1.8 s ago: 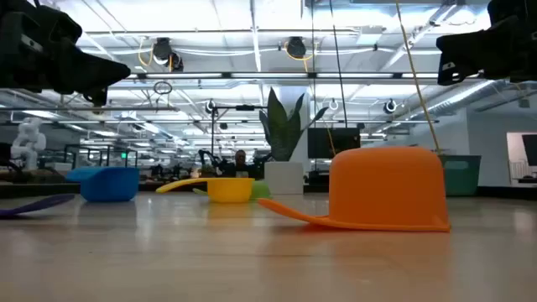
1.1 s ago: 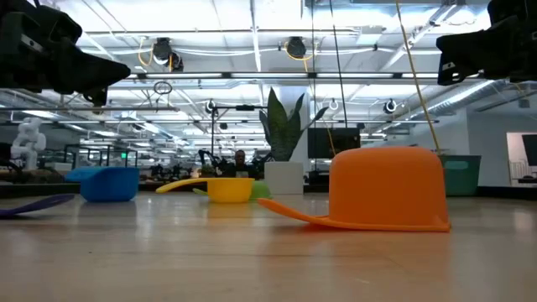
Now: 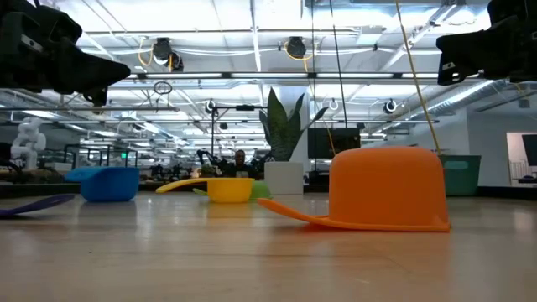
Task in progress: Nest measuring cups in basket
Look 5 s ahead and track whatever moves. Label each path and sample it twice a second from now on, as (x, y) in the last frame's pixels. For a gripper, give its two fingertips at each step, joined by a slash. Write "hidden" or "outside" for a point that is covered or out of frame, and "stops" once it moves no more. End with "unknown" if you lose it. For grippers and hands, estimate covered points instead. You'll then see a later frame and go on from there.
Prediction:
robot's left gripper: (129, 72)/(126, 70) (129, 72)/(126, 70) (129, 72)/(126, 70) (129, 72)/(126, 70) (129, 72)/(126, 70) (129, 72)/(126, 70) (129, 72)/(126, 70) (129, 72)/(126, 70) (129, 72)/(126, 70) (129, 53)/(126, 50) (122, 53)/(119, 49)
robot's right gripper: (442, 47)/(442, 47) (442, 47)/(442, 47) (442, 47)/(442, 47) (442, 47)/(442, 47) (442, 47)/(442, 47) (442, 47)/(442, 47) (442, 47)/(442, 47) (442, 47)/(442, 47) (442, 47)/(442, 47) (441, 47)/(441, 47) (441, 28)/(441, 28)

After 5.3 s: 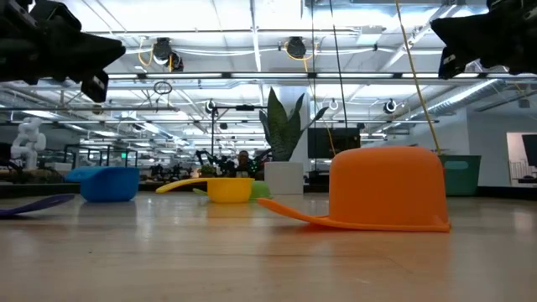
orange measuring cup: (378, 192) (378, 192) (378, 192) (378, 192) (378, 192) (378, 192) (378, 192) (378, 192) (378, 192) (375, 191) (350, 161)
robot's left gripper: (124, 49)/(121, 45) outside outside outside outside outside outside (306, 137)/(268, 156) (294, 200)/(263, 227) (292, 209)/(270, 229) (274, 175)/(272, 176)
robot's right gripper: (436, 29)/(436, 29) (431, 38)/(431, 38) (422, 62)/(422, 62) (414, 70)/(414, 70) (406, 82)/(406, 82) (404, 91)/(404, 91) (404, 91)/(404, 91) (405, 98)/(405, 98) (405, 105)/(405, 105) stops

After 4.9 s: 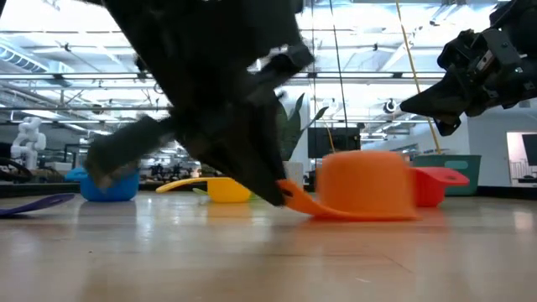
orange measuring cup: (359, 188) (313, 55) (340, 44) (336, 62) (335, 138) (336, 155) (324, 164) (305, 171) (286, 178) (279, 180) (279, 180)
robot's left gripper: (282, 201)/(279, 203) (235, 3)/(234, 2) (216, 23)/(215, 22) (255, 2)/outside (271, 84)/(272, 81) (283, 97)/(283, 91) (266, 141)/(269, 130) (253, 160)/(260, 138) (243, 111)/(246, 92) (214, 141)/(216, 136) (209, 204)/(212, 208)
robot's right gripper: (405, 109)/(405, 109) (405, 115)/(405, 115) (406, 117)/(406, 117) (406, 117)/(406, 117) (406, 117)/(406, 117) (407, 121)/(407, 121) (406, 119)/(406, 119) (406, 118)/(406, 118) (406, 109)/(406, 109) stops

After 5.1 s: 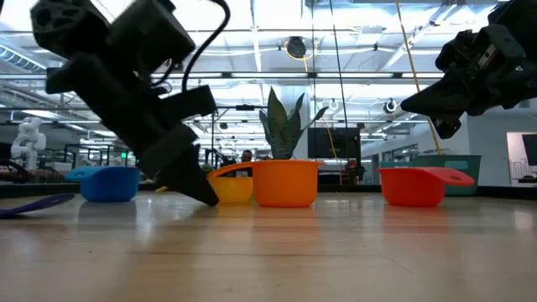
orange measuring cup: (279, 180) (292, 180) (305, 180) (321, 180) (340, 179) (336, 182) (338, 182) (342, 182) stops
yellow measuring cup: (222, 189) (242, 189) (262, 189) (278, 189) stops
robot's left gripper: (212, 202)/(215, 206) (217, 195)/(221, 201) (233, 188)/(236, 192) (248, 178)/(246, 180) (259, 118)/(255, 114) (312, 43)/(312, 22) (398, 141)/(420, 131) (326, 196)/(341, 200) (258, 163)/(266, 161) (80, 142)/(84, 153) (33, 146)/(50, 152)

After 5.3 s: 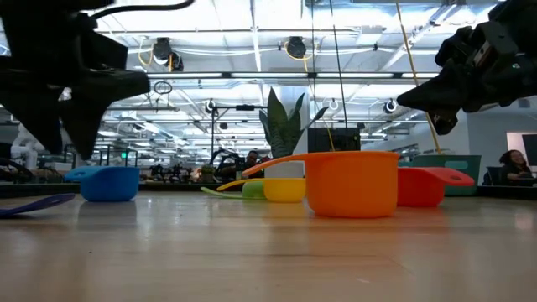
blue measuring cup: (107, 183) (107, 183) (107, 183) (107, 183) (105, 184) (103, 183) (103, 183) (103, 183) (105, 183) (114, 182) (140, 152)
robot's left gripper: (57, 152)/(87, 159) (60, 170)/(112, 186) (58, 178)/(104, 202) (63, 175)/(93, 193) (56, 177)/(72, 194) (41, 153)/(52, 173) (39, 139)/(63, 163) (40, 163)/(69, 170) (46, 196)/(69, 204) (61, 200)/(72, 204) (75, 198)/(81, 200)
robot's right gripper: (402, 101)/(402, 101) (399, 81)/(399, 81) (399, 81)/(399, 81) (400, 87)/(400, 87) (400, 90)/(400, 90) (401, 95)/(401, 95) (402, 104)/(402, 104) (403, 107)/(403, 107) (403, 107)/(403, 107) (403, 107)/(403, 107) (402, 100)/(402, 100)

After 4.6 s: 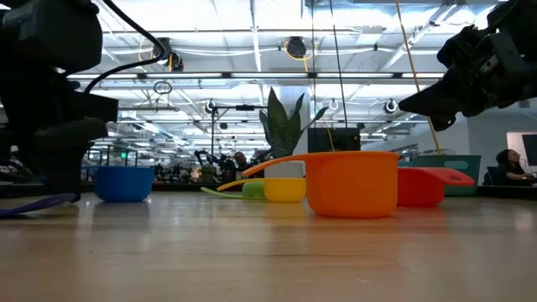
blue measuring cup: (116, 182) (146, 144) (177, 106) (194, 66) (186, 38) (177, 33) (176, 33) (175, 31) (177, 34) (196, 49) (246, 46)
robot's left gripper: (65, 198)/(74, 202) (87, 194)/(92, 194) (142, 135)/(142, 125) (154, 102)/(148, 85) (141, 84)/(127, 63) (137, 82)/(122, 61) (137, 83)/(122, 62) (136, 83)/(121, 62) (141, 87)/(118, 55) (153, 94)/(125, 53) (166, 85)/(139, 47)
robot's right gripper: (403, 107)/(403, 107) (401, 89)/(401, 89) (392, 53)/(392, 53) (312, 25)/(312, 25) outside outside outside outside (251, 1)/(251, 1) (258, 6)/(258, 6) outside

